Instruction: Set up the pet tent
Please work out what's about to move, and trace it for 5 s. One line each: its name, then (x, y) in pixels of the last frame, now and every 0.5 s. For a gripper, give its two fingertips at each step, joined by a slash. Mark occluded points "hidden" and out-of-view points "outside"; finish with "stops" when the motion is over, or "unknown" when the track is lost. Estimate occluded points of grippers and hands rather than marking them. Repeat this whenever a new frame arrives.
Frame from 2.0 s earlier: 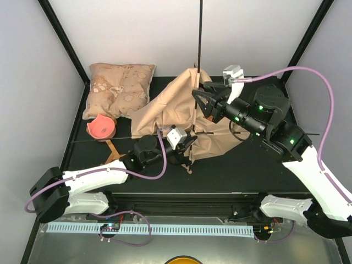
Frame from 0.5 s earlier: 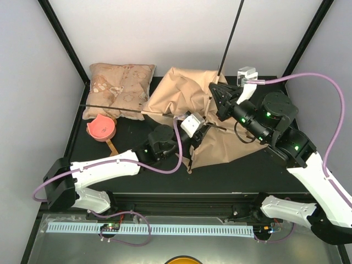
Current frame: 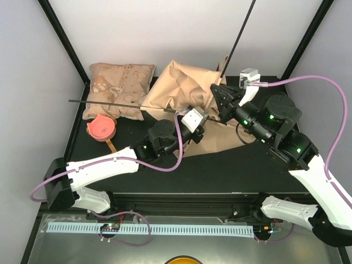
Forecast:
tan fabric pet tent with black poles: (195, 109) (190, 103) (185, 97) (181, 94) (180, 96) (179, 100) (178, 112) (178, 125) (179, 130) (172, 118) (174, 115)
robot's left gripper: (210, 111)/(210, 111) (201, 107)/(201, 107) (201, 105)/(201, 105) (199, 100)/(199, 100) (200, 105)/(200, 105) (199, 109)/(202, 111) (192, 121)/(200, 128) (192, 151)/(200, 163) (188, 153)/(197, 164) (184, 138)/(196, 149) (167, 132)/(186, 143)
robot's right gripper: (211, 87)/(214, 86) (219, 98)/(228, 93) (209, 96)/(221, 86) (214, 89)/(220, 87) (213, 92)/(214, 92) (206, 106)/(206, 105) (199, 115)/(200, 114) (193, 128)/(194, 127) (192, 133)/(192, 132) (200, 123)/(200, 122) (203, 116)/(204, 116)

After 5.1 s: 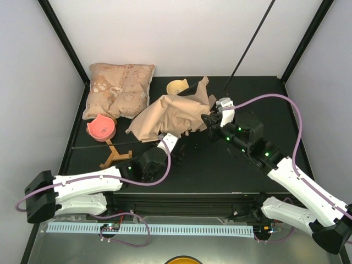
tan fabric pet tent with black poles: (174, 114) (173, 123) (173, 131) (171, 132) (171, 134) (168, 133) (167, 134) (166, 136) (166, 138) (168, 143) (168, 147)
robot's left gripper: (165, 134)/(185, 146) (185, 167)/(191, 182) (159, 85)/(172, 103) (190, 100)/(194, 119) (205, 98)/(207, 110) (207, 101)/(207, 101) (205, 105)/(205, 105) (204, 109)/(204, 109) (203, 112)/(203, 112) (190, 101)/(194, 113) (179, 115)/(185, 126)
robot's right gripper: (203, 116)/(204, 115) (199, 120)/(200, 119) (194, 136)/(195, 135) (191, 139)/(191, 138) (189, 140)/(190, 139) (191, 146)/(195, 139) (205, 124)/(213, 111) (213, 67)/(225, 55) (202, 47)/(203, 46) (204, 76)/(205, 75) (203, 95)/(203, 94)

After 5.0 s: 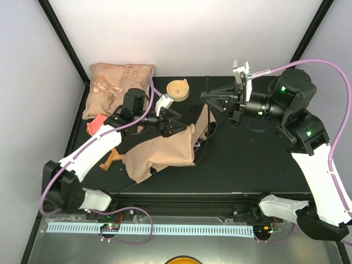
tan fabric pet tent with black poles: (168, 147) (168, 148) (168, 149) (169, 147) (173, 145) (177, 142) (175, 138) (170, 141) (167, 143) stops
tan patterned cushion: (119, 91) (119, 91) (119, 91) (116, 91) (114, 91) (114, 91) (114, 91) (112, 90) stops
robot's left gripper: (180, 117)/(185, 127) (182, 123)/(181, 137) (189, 124)/(187, 139) (190, 138)/(190, 138) (197, 129)/(197, 129) (200, 120)/(200, 120) (200, 111)/(200, 111) (194, 109)/(194, 109) stops
robot's right gripper: (202, 97)/(203, 96) (199, 102)/(199, 101) (199, 103)/(199, 102) (199, 107)/(199, 106) (203, 123)/(203, 122) (203, 129)/(203, 128) (204, 127)/(204, 126) (203, 128)/(204, 127) (201, 131)/(202, 130) stops

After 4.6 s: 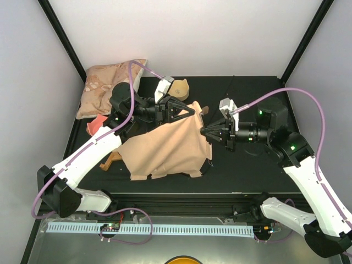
tan fabric pet tent with black poles: (167, 144) (168, 144) (168, 147) (168, 150) (170, 149) (175, 144) (180, 144) (184, 143) (185, 143) (186, 138) (193, 126)
robot's left gripper: (193, 110)/(193, 110) (194, 111)/(194, 111) (196, 118)/(196, 118) (195, 129)/(195, 129) (190, 116)/(189, 139) (141, 105)/(155, 125) (121, 117)/(139, 119) (134, 141)/(144, 140) (127, 146)/(140, 146) (138, 148)/(138, 148) (153, 153)/(153, 153)
robot's right gripper: (201, 132)/(201, 132) (200, 133)/(201, 132) (200, 136)/(201, 135) (200, 138)/(201, 137) (202, 135)/(203, 134) (218, 123)/(219, 122) (221, 129)/(222, 128) (223, 124)/(224, 123) (223, 121)/(224, 120) (224, 113)/(226, 112) (229, 85)/(231, 84)

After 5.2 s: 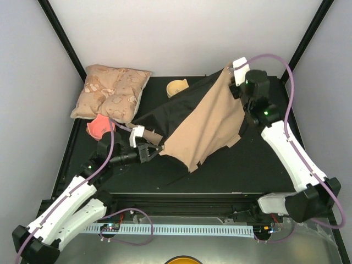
tan fabric pet tent with black poles: (197, 120) (207, 106) (206, 101) (199, 106) (204, 107) (203, 107) (203, 108) (205, 112) (207, 121) (205, 122) (205, 125)
robot's left gripper: (162, 149)/(162, 149) (183, 126)/(183, 125) (185, 100)/(185, 100) (186, 101)/(186, 101) (190, 104)/(190, 104) (192, 105)/(192, 105) (192, 106)/(192, 106) (188, 105)/(193, 105) (174, 106)/(180, 125) (175, 128)/(173, 148) (188, 133)/(185, 145)
robot's right gripper: (238, 73)/(246, 70) (238, 96)/(264, 92) (223, 130)/(233, 114) (212, 143)/(214, 127) (188, 135)/(189, 132) (187, 133)/(188, 126) (188, 131)/(190, 126) (193, 137)/(193, 135) (203, 156)/(203, 155) (203, 160)/(203, 159) (200, 163)/(200, 162)

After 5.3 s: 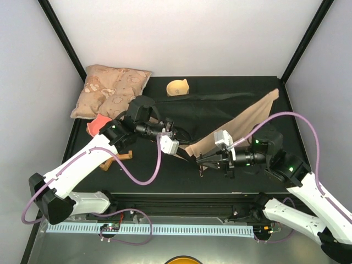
tan fabric pet tent with black poles: (205, 128) (207, 126) (207, 127) (207, 126) (207, 126) (208, 125) (209, 119) (212, 108) (220, 103) (234, 110) (239, 109)
robot's left gripper: (191, 142)/(191, 142) (191, 141)/(191, 141) (191, 141)/(191, 141) (191, 143)/(191, 143) (193, 148)/(193, 148) (195, 132)/(190, 158) (164, 115)/(176, 141) (175, 123)/(184, 140) (178, 131)/(187, 145) (180, 124)/(190, 139) (190, 126)/(195, 137)
robot's right gripper: (197, 162)/(197, 161) (196, 163)/(196, 162) (194, 164)/(194, 163) (192, 163)/(192, 162) (192, 163)/(192, 162) (193, 159)/(193, 158) (199, 118)/(200, 118) (208, 97)/(208, 97) (226, 73)/(227, 73) (234, 59)/(234, 58) (243, 52)/(243, 52)

